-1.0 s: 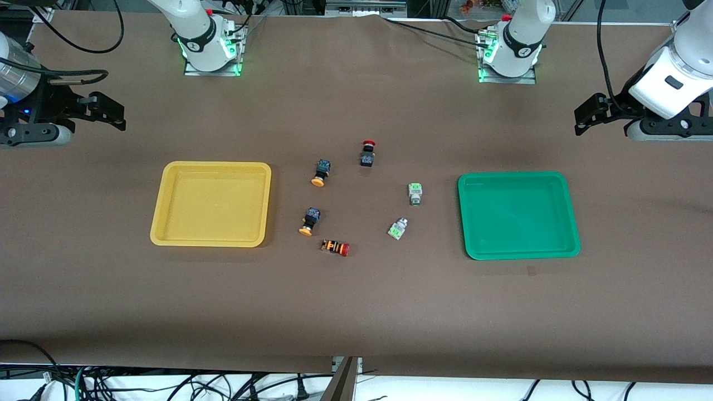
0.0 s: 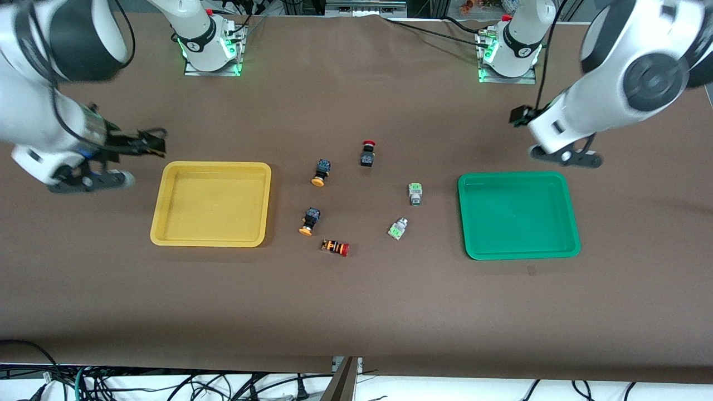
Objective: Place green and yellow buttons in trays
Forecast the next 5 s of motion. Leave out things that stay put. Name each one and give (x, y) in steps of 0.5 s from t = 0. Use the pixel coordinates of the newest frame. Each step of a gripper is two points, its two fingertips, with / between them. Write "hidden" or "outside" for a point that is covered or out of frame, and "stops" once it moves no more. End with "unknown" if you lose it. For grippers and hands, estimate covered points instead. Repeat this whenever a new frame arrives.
yellow-capped black button: (321, 173) (321, 173) (321, 173) (321, 173) (301, 176) (241, 184) (207, 192) (205, 200) stops
green and white button: (416, 194) (416, 194) hidden hidden hidden hidden hidden hidden (505, 215) stops
robot's left gripper: (518, 124)/(557, 130) (457, 176)/(490, 181) (409, 194)/(439, 198) (401, 193)/(425, 198) (413, 195)/(425, 197) (482, 198)/(496, 201) (496, 212)/(514, 218) (449, 217)/(479, 232) (394, 224)/(418, 241) (386, 224)/(401, 234) (410, 221)/(421, 228)
robot's right gripper: (121, 159)/(162, 155) (221, 188)/(254, 192) (287, 174)/(314, 182) (307, 166)/(333, 175) (317, 170)/(328, 174) (235, 183)/(248, 183) (197, 189)/(209, 188) (220, 197)/(248, 202) (280, 201)/(304, 213) (298, 208)/(322, 220) (304, 216)/(318, 222)

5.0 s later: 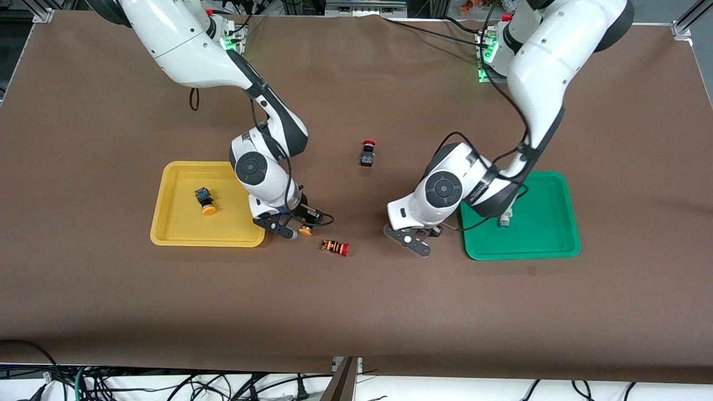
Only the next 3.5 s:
yellow-capped black button: (310, 222) (297, 221) (234, 200) stops
robot's left gripper: (405, 222)/(416, 229) (494, 214)/(509, 219) (525, 219)/(538, 223) (536, 222)/(551, 226) (534, 210)/(569, 221) (581, 171)/(625, 172) (599, 145)/(642, 142) (585, 145)/(628, 143)
robot's right gripper: (303, 215)/(318, 221) (291, 215)/(303, 219) (227, 200)/(240, 200) (196, 200)/(226, 198) (113, 142)/(154, 139) (77, 133)/(122, 131) (79, 136)/(124, 135) (80, 140)/(125, 138)

